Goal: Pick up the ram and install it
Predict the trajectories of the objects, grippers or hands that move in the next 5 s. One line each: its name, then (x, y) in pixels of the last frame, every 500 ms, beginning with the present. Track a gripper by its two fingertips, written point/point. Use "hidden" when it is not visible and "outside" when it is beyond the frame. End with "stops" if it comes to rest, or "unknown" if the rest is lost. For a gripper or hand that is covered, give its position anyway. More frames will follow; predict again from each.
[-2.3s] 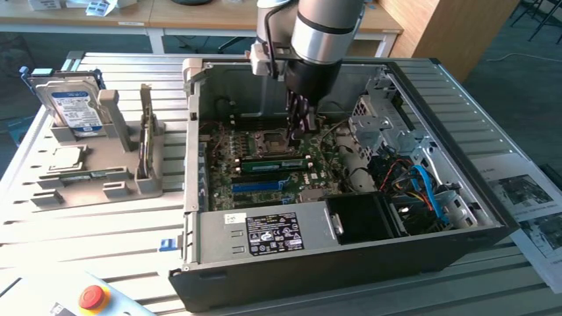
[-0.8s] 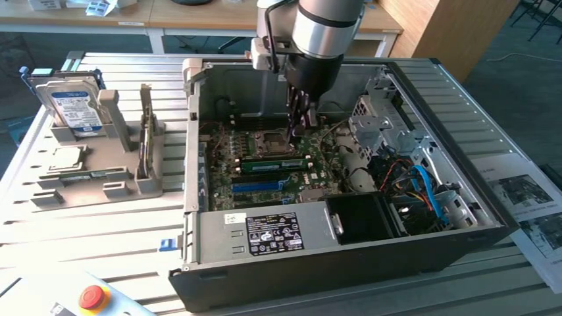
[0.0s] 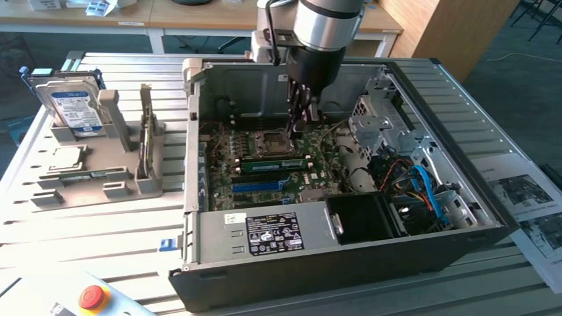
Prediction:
gripper: (292, 133)/(293, 139) (292, 130)/(294, 136) (293, 127)/(295, 133) (293, 126)/(295, 133) (293, 125)/(295, 131) (294, 122)/(296, 128) stops

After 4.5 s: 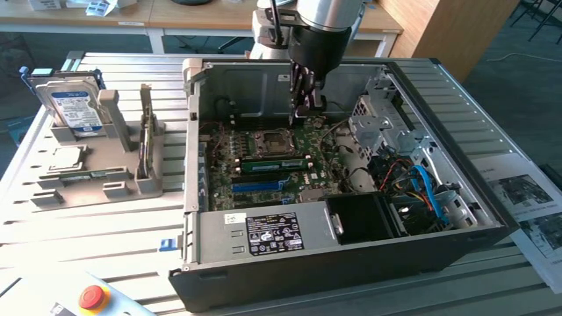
gripper: (295, 125)/(295, 125) (295, 125)/(295, 125) (295, 125)/(295, 125) (296, 125)/(296, 125) (299, 125)/(299, 125) (303, 124)/(303, 125) (307, 124)/(307, 125) (310, 124)/(310, 125) (313, 124)/(313, 124) (316, 124)/(316, 124) (318, 124)/(318, 124)

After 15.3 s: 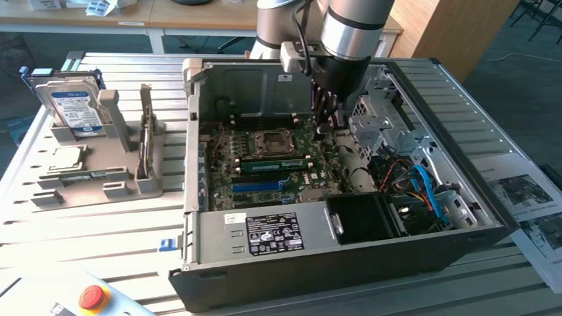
gripper: (316, 139)/(316, 139) (316, 140)/(316, 140) (316, 141)/(316, 141) (315, 142)/(315, 142) (315, 143)/(315, 143) (315, 144)/(315, 145) (314, 145)/(314, 146) (314, 147)/(314, 147) stops

